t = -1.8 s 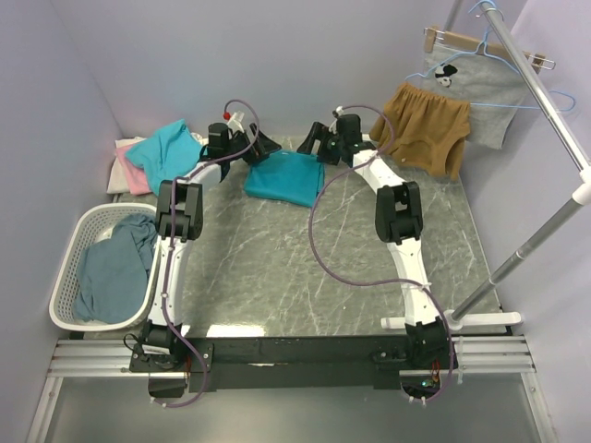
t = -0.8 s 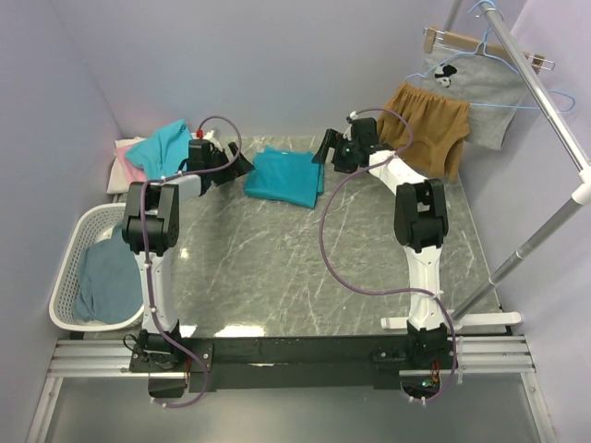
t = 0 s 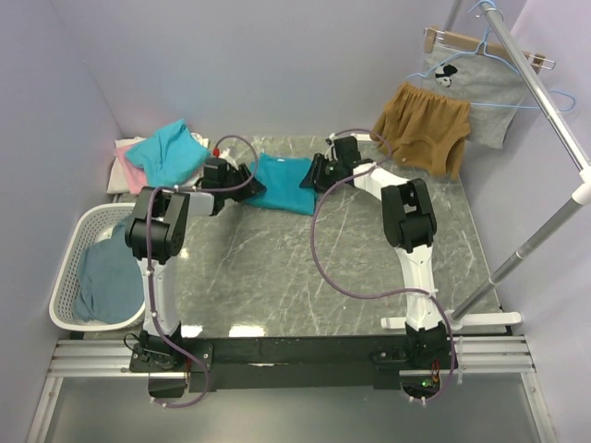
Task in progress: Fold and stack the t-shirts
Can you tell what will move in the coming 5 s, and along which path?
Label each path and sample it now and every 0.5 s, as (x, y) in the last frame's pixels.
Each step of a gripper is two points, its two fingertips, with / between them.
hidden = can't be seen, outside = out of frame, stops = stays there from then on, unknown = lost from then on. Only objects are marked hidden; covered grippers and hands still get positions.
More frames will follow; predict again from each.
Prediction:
folded teal t-shirt: (281, 184) (289, 244) (290, 264) (290, 264) (290, 264) (290, 264) (293, 253) (301, 247) (304, 238) stops
robot's left gripper: (258, 192)/(266, 189) (266, 252)/(268, 252) (244, 249)/(269, 242) (251, 237)/(268, 233) (261, 234)/(266, 233) (266, 236)/(266, 236) (272, 213)/(272, 213) (286, 208)/(287, 208) (280, 200)/(286, 199) (264, 194)/(270, 193) (260, 224)/(266, 222)
robot's right gripper: (299, 188)/(306, 191) (313, 249)/(315, 250) (322, 241)/(343, 245) (323, 245)/(335, 248) (322, 243)/(329, 245) (325, 245)/(325, 245) (334, 236)/(334, 236) (346, 238)/(346, 238) (346, 230)/(361, 234) (334, 227)/(349, 232) (327, 252)/(341, 257)

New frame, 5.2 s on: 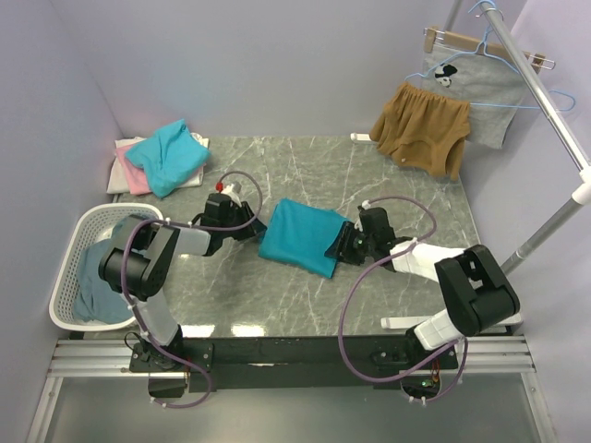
folded teal t-shirt: (304, 237) (301, 239) (302, 239) (302, 240) (301, 239) (301, 240) (299, 221) (262, 162) (193, 141) (177, 149) (173, 150)
robot's left gripper: (262, 230)/(267, 228) (265, 235)/(269, 234) (266, 232)/(277, 229) (257, 225)/(273, 221) (260, 230)/(277, 227) (279, 229)/(293, 229) (300, 235)/(300, 235) (257, 144)/(257, 144) (179, 130)/(179, 130) (140, 160)/(156, 148) (135, 136)/(156, 120)
robot's right gripper: (326, 253)/(334, 257) (322, 254)/(330, 259) (331, 246)/(347, 253) (325, 245)/(340, 252) (322, 243)/(337, 250) (321, 242)/(336, 248) (320, 239)/(335, 244) (325, 235)/(342, 240) (316, 238)/(332, 243) (314, 237)/(329, 242) (317, 235)/(333, 240)

